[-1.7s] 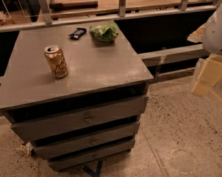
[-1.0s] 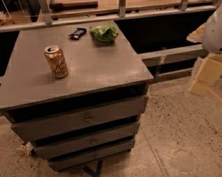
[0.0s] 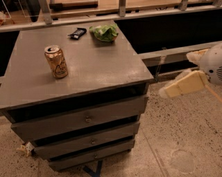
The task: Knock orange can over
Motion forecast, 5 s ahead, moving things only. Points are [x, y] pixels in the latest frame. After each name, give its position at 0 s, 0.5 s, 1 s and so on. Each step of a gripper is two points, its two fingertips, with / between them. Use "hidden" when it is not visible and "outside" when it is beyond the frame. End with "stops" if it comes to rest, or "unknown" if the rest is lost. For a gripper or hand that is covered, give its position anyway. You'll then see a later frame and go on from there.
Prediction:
robot gripper: [161, 93]/[187, 56] [142, 79]/[171, 45] [133, 73]/[164, 40] [126, 73]/[156, 41] [106, 80]/[132, 48] [93, 88]/[118, 53] [83, 89]/[107, 55] [70, 84]/[95, 53] [61, 81]/[86, 51] [57, 78]/[82, 50] [55, 74]/[78, 47]

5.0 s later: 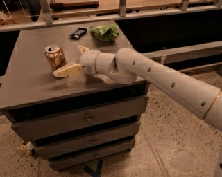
orange soda can: [57, 62] [56, 61] [54, 57] [56, 53] [58, 49] [61, 45] [63, 41] [63, 39] [65, 41] [66, 45] [67, 49]
robot gripper: [55, 74]/[78, 47] [51, 70]/[70, 48] [48, 64]/[58, 51] [49, 59]/[59, 48] [52, 55]/[61, 43] [56, 53]/[63, 37] [60, 51]/[65, 32] [62, 50]/[64, 30] [64, 52]/[61, 33] [67, 56]/[60, 37] [69, 60]/[61, 42]

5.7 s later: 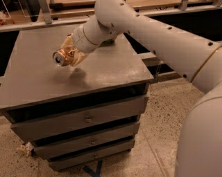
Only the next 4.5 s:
orange soda can: [68, 55] [68, 57] [69, 60] [69, 61] [68, 60] [67, 64] [67, 66] stops
robot gripper: [72, 65]/[62, 48] [72, 68]/[62, 50] [73, 70]/[62, 53] [73, 71]/[62, 54] [72, 71]/[62, 54] [77, 75]/[58, 41] [79, 77]/[58, 37] [81, 76]/[60, 34] [82, 71]/[66, 24] [82, 64]/[70, 13]

